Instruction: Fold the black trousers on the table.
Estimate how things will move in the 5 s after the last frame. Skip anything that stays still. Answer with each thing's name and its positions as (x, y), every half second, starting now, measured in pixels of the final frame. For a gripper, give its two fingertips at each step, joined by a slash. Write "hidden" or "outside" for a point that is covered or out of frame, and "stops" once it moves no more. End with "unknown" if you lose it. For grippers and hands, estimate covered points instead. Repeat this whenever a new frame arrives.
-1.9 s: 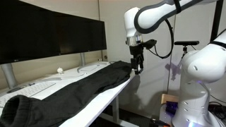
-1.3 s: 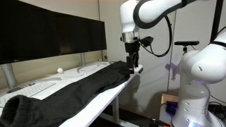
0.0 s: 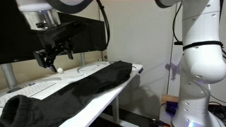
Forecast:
gripper: (71, 59)/(56, 70) (44, 66)/(21, 85) (27, 61)/outside (23, 77)/outside (0, 91)/outside (7, 109)/outside (25, 111)/outside (34, 113)/outside (36, 108)/outside (37, 105)/outside (37, 109)/(32, 116)

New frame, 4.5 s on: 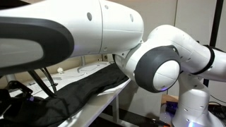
black trousers: (66, 95) (67, 96) (65, 95) (65, 87) (65, 79) (66, 71) (67, 66) (74, 59) (81, 53) (87, 49) (93, 47)
gripper: (37, 105)/outside (37, 109)/(31, 117) (35, 100)/(33, 103) (34, 82)/(31, 85) (40, 58)/(37, 61) (49, 43)/(46, 45) (54, 33)/(51, 35) (62, 22)/(59, 23) (73, 10)/(70, 11) (80, 4)/(77, 5) outside/(84, 0)

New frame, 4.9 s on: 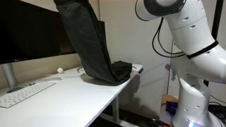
black trousers: (92, 47) (98, 48) (104, 49) (105, 50) (107, 51) (109, 52) (111, 54) (112, 58) (112, 60) (112, 61) (112, 62)
gripper: (86, 0)/(83, 1) (95, 1)/(93, 2) (105, 5)/(103, 5) (113, 6)/(111, 6) (112, 7)/(110, 7) (115, 8)/(114, 8) (118, 11)/(117, 11) (119, 17)/(118, 18) (118, 20)/(117, 21) (118, 22)/(117, 23) (117, 24)/(116, 25)

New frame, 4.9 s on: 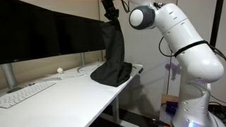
black trousers: (112, 62) (112, 63) (112, 64) (112, 65) (113, 66) (114, 67) (115, 68) (115, 69) (116, 71) stops
gripper: (117, 24)/(116, 25) (116, 24)/(115, 25) (115, 28)/(114, 29) (117, 34)/(116, 34) (118, 35)/(117, 36) (120, 37)/(119, 38) (123, 39)/(122, 40) (125, 43)/(124, 44) (127, 48)/(126, 49) (127, 50)/(126, 51) (130, 48)/(127, 51)

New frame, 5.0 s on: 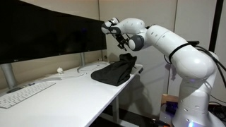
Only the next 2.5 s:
gripper: (130, 48)/(127, 51) (134, 45)/(128, 49) (135, 42)/(130, 46) (128, 39)/(122, 43) (120, 37)/(114, 41) (111, 34)/(104, 37)

